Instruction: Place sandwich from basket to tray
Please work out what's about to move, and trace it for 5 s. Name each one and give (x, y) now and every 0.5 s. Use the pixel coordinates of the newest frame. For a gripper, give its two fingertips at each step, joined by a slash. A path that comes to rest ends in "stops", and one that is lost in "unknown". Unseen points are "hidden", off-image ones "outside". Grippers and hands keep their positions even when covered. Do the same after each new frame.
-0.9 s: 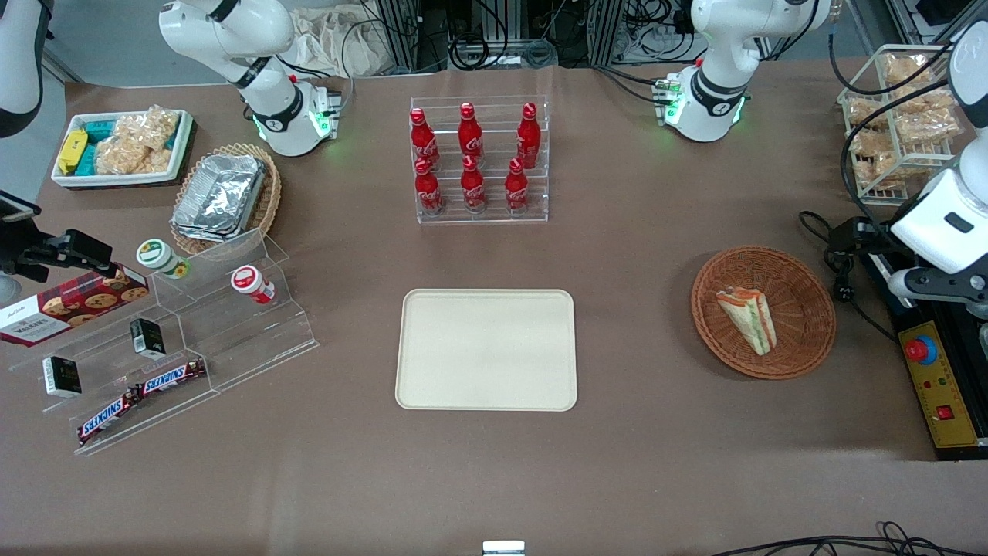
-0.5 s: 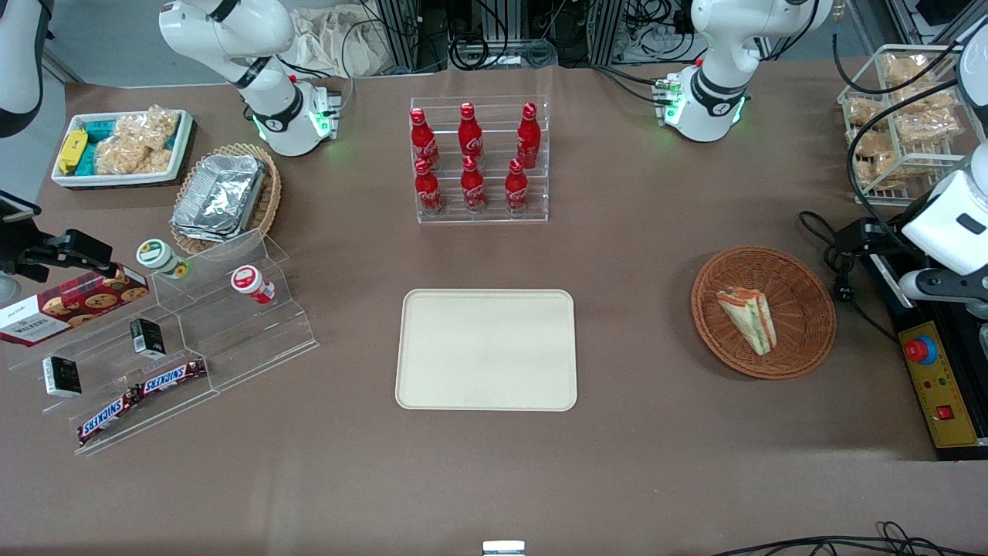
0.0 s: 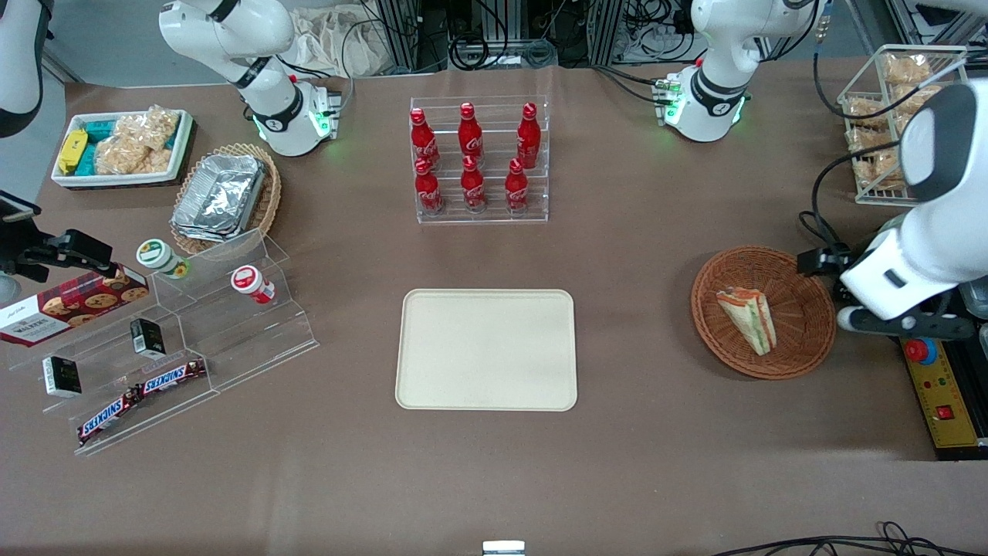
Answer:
wrapped triangular sandwich: (749, 318) (749, 318) (749, 318) (749, 318) (757, 313) (779, 296) (795, 284) hidden (546, 357) stops
gripper: (807, 278)/(870, 283) (772, 304)/(826, 308) (755, 324)/(800, 315) (740, 326)/(778, 310) (755, 320)/(771, 313) (796, 288)/(807, 284) (747, 283)/(757, 282) (594, 322)/(603, 324) (547, 354)/(554, 355) (538, 354)/(564, 355) (569, 332)/(619, 331)

